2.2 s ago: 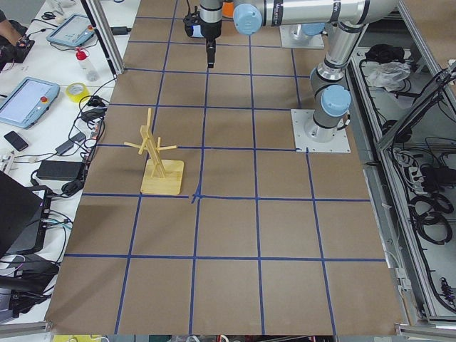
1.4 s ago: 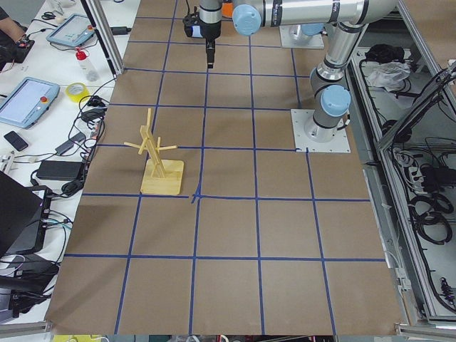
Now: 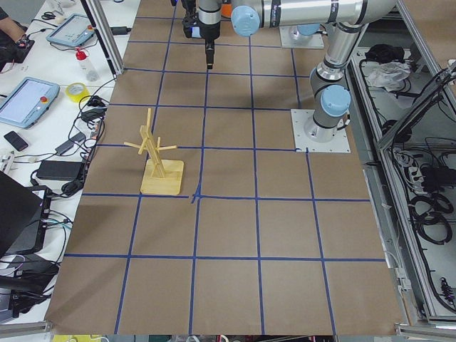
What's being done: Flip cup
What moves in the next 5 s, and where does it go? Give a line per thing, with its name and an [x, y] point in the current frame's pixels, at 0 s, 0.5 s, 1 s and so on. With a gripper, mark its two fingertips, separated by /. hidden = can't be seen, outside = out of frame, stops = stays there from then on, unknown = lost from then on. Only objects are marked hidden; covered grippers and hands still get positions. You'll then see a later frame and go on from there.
light blue cup: [198, 31] [198, 31] [198, 31] [198, 33] [198, 38] [198, 45] [202, 57] [205, 68] [206, 73] stops
left gripper: [191, 20]/[191, 14] [193, 25]/[193, 19] [194, 30]/[194, 24] [196, 35]/[195, 29] [198, 40]/[196, 34] [199, 47]/[199, 42] [200, 57]/[204, 54] [201, 67]/[209, 66] [201, 71]/[211, 71] [199, 71]/[212, 71] [197, 69]/[214, 69]

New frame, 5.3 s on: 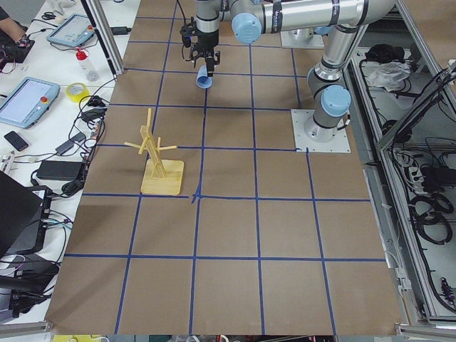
light blue cup: [204, 78] [204, 78] [204, 78] [204, 78] [204, 79] [202, 79] [197, 78] [193, 77] [186, 87] [177, 103] [174, 112]
right gripper: [210, 76]/[210, 72] [206, 77]/[206, 73] [202, 78]/[202, 74] [202, 79]/[202, 75] [202, 80]/[202, 76] [200, 80]/[200, 76] [196, 77]/[196, 74] [192, 75]/[192, 72] [185, 82]/[185, 79] [176, 96]/[176, 93] [173, 104]/[173, 101]

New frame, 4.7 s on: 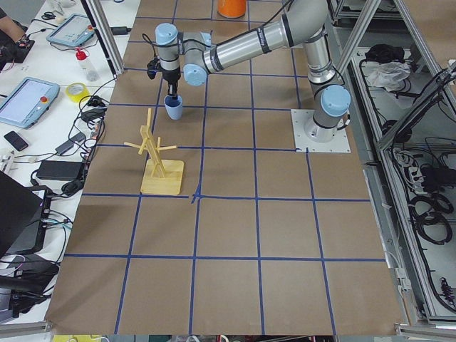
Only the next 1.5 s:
light blue cup: [174, 108] [174, 114] stops
right gripper: [173, 100]/[173, 97] [173, 107]/[173, 103] [180, 96]/[180, 91] [192, 74]/[192, 70]

